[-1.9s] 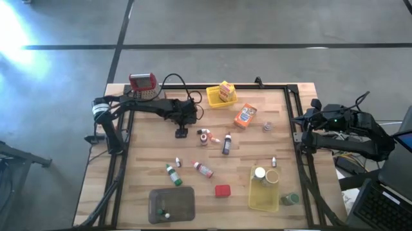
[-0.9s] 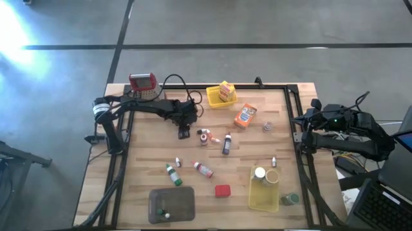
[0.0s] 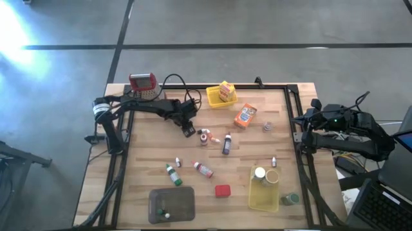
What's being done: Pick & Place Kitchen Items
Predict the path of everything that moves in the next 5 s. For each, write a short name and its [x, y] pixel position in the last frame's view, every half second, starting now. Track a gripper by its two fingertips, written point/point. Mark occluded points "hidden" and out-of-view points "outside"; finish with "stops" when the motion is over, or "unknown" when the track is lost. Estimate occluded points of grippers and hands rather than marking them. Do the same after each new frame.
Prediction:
small dark bottle with white cap: hidden hidden hidden [200, 126] [205, 127] [210, 127] stops
robot's left gripper: [187, 123]/[189, 127] [188, 124]/[189, 126] [185, 126]/[186, 129] [199, 126]/[199, 128] [202, 130]/[203, 133] [212, 128]/[212, 131] stops
robot's right gripper: [291, 121]/[291, 121] [291, 121]/[291, 121] [291, 121]/[291, 121] [290, 120]/[290, 120] [269, 123]/[269, 123] [251, 124]/[251, 124] [239, 128]/[238, 126] [225, 129]/[223, 122] [216, 133]/[214, 123] [212, 134]/[210, 124] [212, 134]/[210, 126]

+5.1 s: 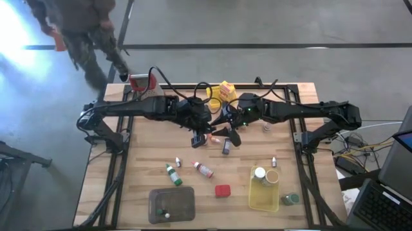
small dark bottle with white cap: [210, 128] [210, 128] [210, 128] [210, 129] [210, 129] [210, 129] [210, 130] [210, 131] [210, 139] [209, 148] [208, 143]
robot's left gripper: [211, 128]/[211, 131] [210, 128]/[210, 131] [210, 128]/[210, 131] [210, 128]/[210, 131] [210, 128]/[211, 131] [210, 128]/[211, 131] [210, 128]/[210, 133] [196, 123]/[197, 134] [190, 119]/[193, 131] [197, 130]/[198, 139] [198, 135]/[198, 139]
robot's right gripper: [212, 134]/[210, 126] [212, 133]/[210, 127] [211, 132]/[210, 127] [211, 132]/[210, 127] [211, 132]/[210, 126] [211, 131]/[210, 127] [211, 131]/[211, 128] [212, 132]/[211, 128] [212, 137]/[211, 134] [211, 149]/[210, 145] [208, 142]/[207, 138]

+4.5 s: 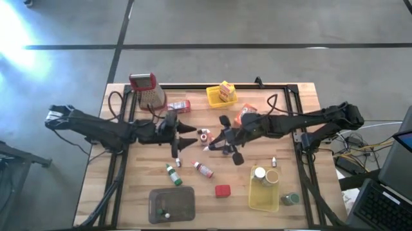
small dark bottle with white cap: [209, 148] [208, 143] [207, 137] [206, 135] [206, 134] [202, 134] [191, 136] [181, 137] [179, 141] [176, 145] [176, 157]
robot's left gripper: [197, 130]/[198, 139] [198, 135]/[198, 139] [208, 136]/[207, 141] [207, 135]/[207, 140] [207, 135]/[207, 136] [202, 134]/[202, 136] [190, 133]/[190, 136] [182, 135]/[182, 138] [174, 128]/[174, 132] [175, 141]/[173, 144] [179, 160]/[177, 163]
robot's right gripper: [211, 149]/[210, 145] [208, 142]/[207, 138] [208, 138]/[207, 133] [208, 137]/[208, 132] [208, 137]/[208, 132] [218, 138]/[217, 130] [250, 136]/[249, 127] [265, 129]/[264, 124] [264, 128]/[264, 126] [260, 130]/[260, 128] [254, 134]/[253, 130]

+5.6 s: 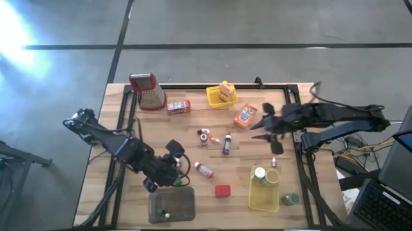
robot's left gripper: [178, 169]/[176, 172] [176, 177]/[174, 179] [180, 187]/[178, 189] [182, 196]/[180, 198] [175, 205]/[172, 208] [168, 208]/[166, 211] [166, 208]/[164, 210] [164, 205]/[162, 208] [160, 203]/[158, 205] stops
robot's right gripper: [252, 138]/[251, 130] [277, 132]/[275, 122] [286, 130]/[283, 119] stops

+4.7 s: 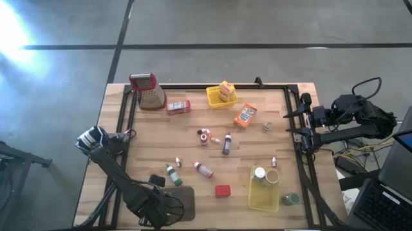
robot's left gripper: [157, 200]/[157, 203] [157, 202]/[157, 205] [157, 202]/[157, 205] [158, 203]/[157, 206] [158, 203]/[158, 206] [159, 203]/[158, 207] [159, 202]/[157, 207] [158, 201]/[156, 209] [156, 200]/[154, 208] [170, 196]/[169, 204] [190, 174]/[191, 183]

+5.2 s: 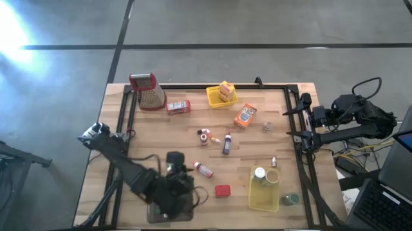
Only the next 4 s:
robot's left gripper: [194, 168]/[194, 176] [204, 155]/[204, 161] [208, 143]/[208, 147] [188, 129]/[188, 132] [183, 120]/[185, 124] [181, 114]/[182, 120] [173, 103]/[177, 112] [175, 95]/[178, 106] [183, 95]/[185, 105]

